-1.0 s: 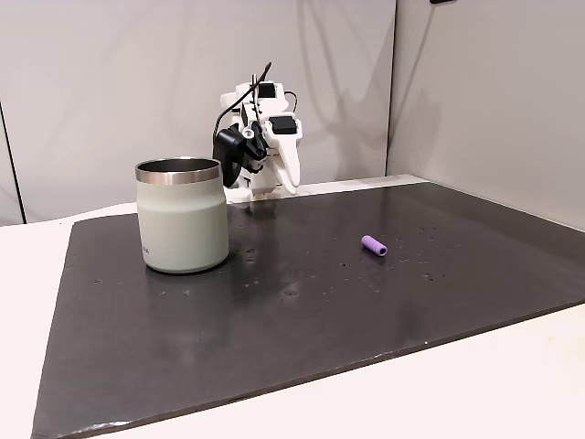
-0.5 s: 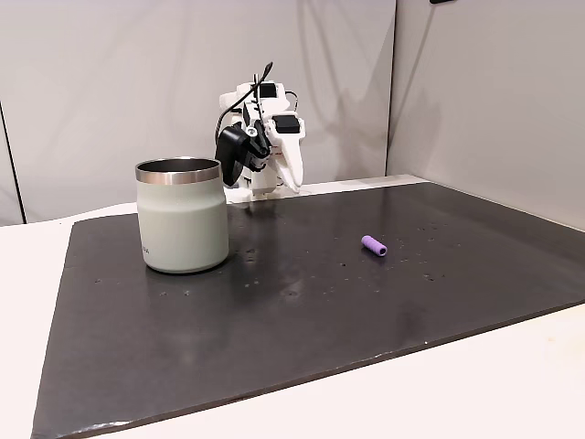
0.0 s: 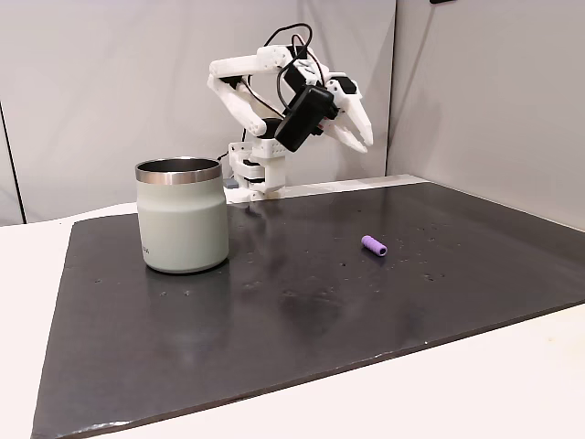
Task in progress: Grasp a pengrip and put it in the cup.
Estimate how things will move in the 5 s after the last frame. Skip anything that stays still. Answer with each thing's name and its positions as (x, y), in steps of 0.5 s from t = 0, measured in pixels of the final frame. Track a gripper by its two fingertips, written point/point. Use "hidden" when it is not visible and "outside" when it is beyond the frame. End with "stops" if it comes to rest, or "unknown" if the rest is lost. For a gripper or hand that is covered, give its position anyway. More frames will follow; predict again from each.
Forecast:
purple pen grip: (374, 245) (374, 245) (374, 245) (374, 245) (374, 245) (374, 245) (374, 245) (369, 246) (320, 189) (281, 134) (219, 110)
white robot gripper: (365, 152)/(370, 145) (391, 161)/(400, 155) (388, 182)/(398, 180) (394, 202)/(405, 201) (380, 215)/(399, 214) (346, 223)/(378, 223) (346, 252)/(391, 252) (360, 252)/(378, 252) (312, 194)/(328, 194) (274, 139)/(290, 138) (211, 114)/(226, 112)

